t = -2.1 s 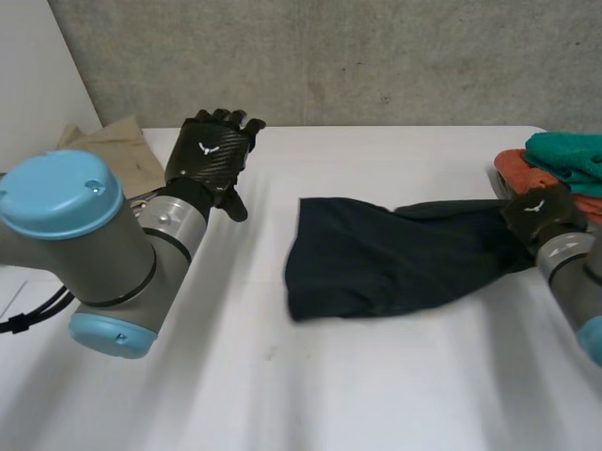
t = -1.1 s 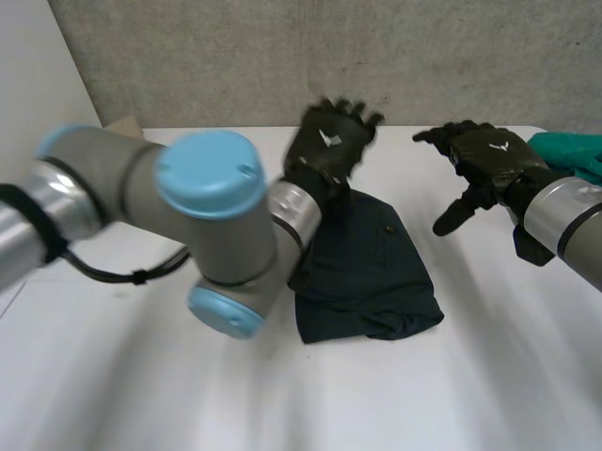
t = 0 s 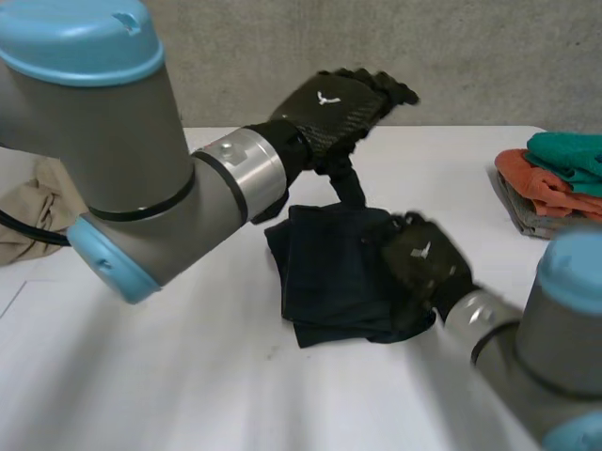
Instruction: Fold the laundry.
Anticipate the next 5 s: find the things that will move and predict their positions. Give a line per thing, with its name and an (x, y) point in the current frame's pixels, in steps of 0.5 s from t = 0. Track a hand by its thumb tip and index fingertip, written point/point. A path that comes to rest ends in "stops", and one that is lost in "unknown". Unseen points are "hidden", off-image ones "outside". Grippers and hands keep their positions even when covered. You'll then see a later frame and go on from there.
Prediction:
dark navy shorts: (348, 275) (346, 261) (456, 61) (567, 112) (560, 141) stops
khaki shorts: (83, 190) (83, 190) (83, 190) (83, 190) (83, 190) (83, 190) (84, 189) (111, 176) (237, 164) (359, 241) (355, 214)
left robot hand: (358, 205)/(416, 100) (361, 237)/(428, 134) (340, 178)/(400, 51) (338, 196)/(403, 79) (340, 178)/(399, 62) (280, 130)/(312, 22) (63, 188)/(80, 121) (113, 184)/(124, 147) (234, 123)/(249, 67) (333, 215)/(368, 127) (255, 176)/(282, 111)
right robot hand: (400, 324)/(366, 239) (381, 291)/(356, 242) (484, 85)/(456, 33) outside outside outside (425, 280)/(373, 199) (438, 304)/(388, 224) (467, 281)/(428, 198) (513, 237)/(492, 157) (494, 186)/(473, 135)

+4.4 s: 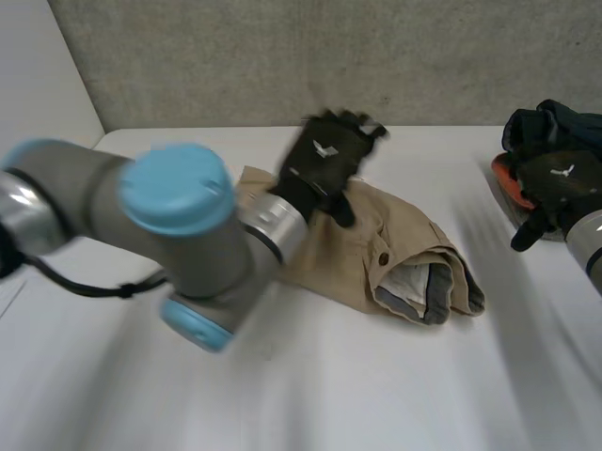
khaki shorts: (359, 246) (356, 219) (353, 193) (354, 224) (367, 237) (359, 237) (359, 236) (354, 222) (339, 225) (315, 239) (309, 324)
left robot hand: (349, 223)/(385, 131) (271, 184)/(299, 115) (193, 146)/(214, 99) (206, 203)/(225, 149) (222, 250)/(246, 181) (238, 250)/(259, 204) (239, 229)/(256, 198) (199, 165)/(217, 129) (177, 202)/(200, 159) (166, 308)/(197, 255) (171, 432)/(219, 347)
right robot hand: (516, 247)/(496, 162) (498, 196)/(477, 140) (480, 146)/(458, 117) (492, 192)/(465, 152) (473, 242)/(444, 170) (447, 259)/(429, 227) (451, 228)/(433, 194) (480, 157)/(460, 121) (477, 173)/(455, 136) (455, 247)/(427, 209) (492, 370)/(444, 328)

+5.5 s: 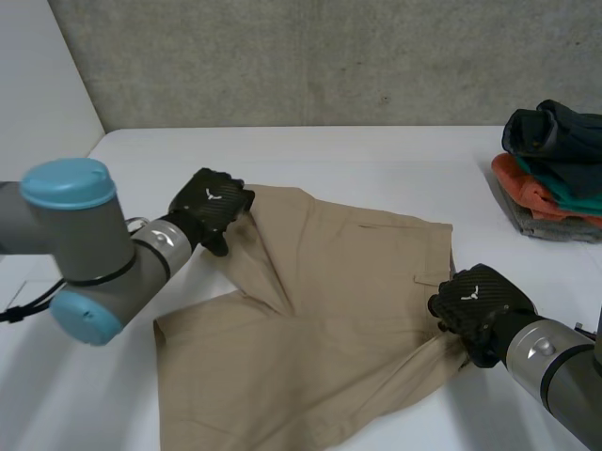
khaki shorts: (303, 324) (301, 312) (306, 307) (310, 305) (323, 309) (343, 267) (342, 264) (350, 267) (338, 274) (326, 280) (321, 283)
left robot hand: (222, 252)/(250, 201) (192, 257)/(211, 225) (172, 286)/(195, 220) (173, 373)/(196, 309) (187, 379)/(214, 330) (231, 224)/(249, 185) (239, 216)/(263, 148) (231, 230)/(254, 142) (260, 249)/(282, 161) (289, 269)/(310, 181) (282, 279)/(307, 193)
right robot hand: (474, 359)/(434, 310) (472, 343)/(434, 293) (456, 317)/(428, 272) (458, 308)/(433, 265) (491, 332)/(459, 287) (476, 256)/(453, 216) (457, 291)/(430, 216) (501, 273)/(483, 234) (453, 275)/(431, 217) (404, 276)/(378, 200) (385, 282)/(354, 202)

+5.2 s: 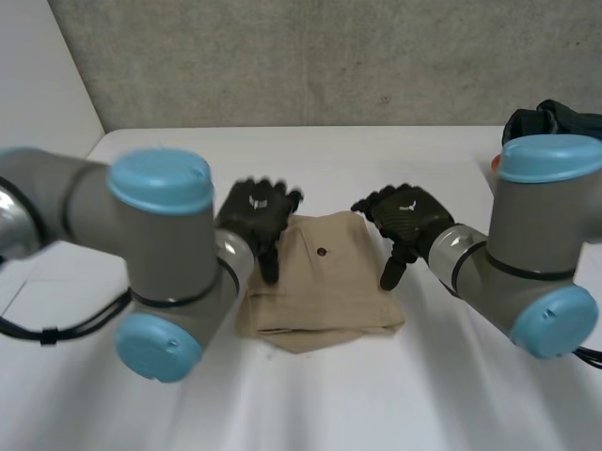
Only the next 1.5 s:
khaki shorts: (320, 284) (312, 284) (406, 175) (499, 67)
left robot hand: (270, 281)/(298, 195) (335, 273)/(406, 172) (316, 235)/(385, 125) (297, 196)/(363, 79)
right robot hand: (386, 287)/(353, 208) (350, 355)/(311, 274) (418, 217)/(378, 166) (486, 79)/(444, 57)

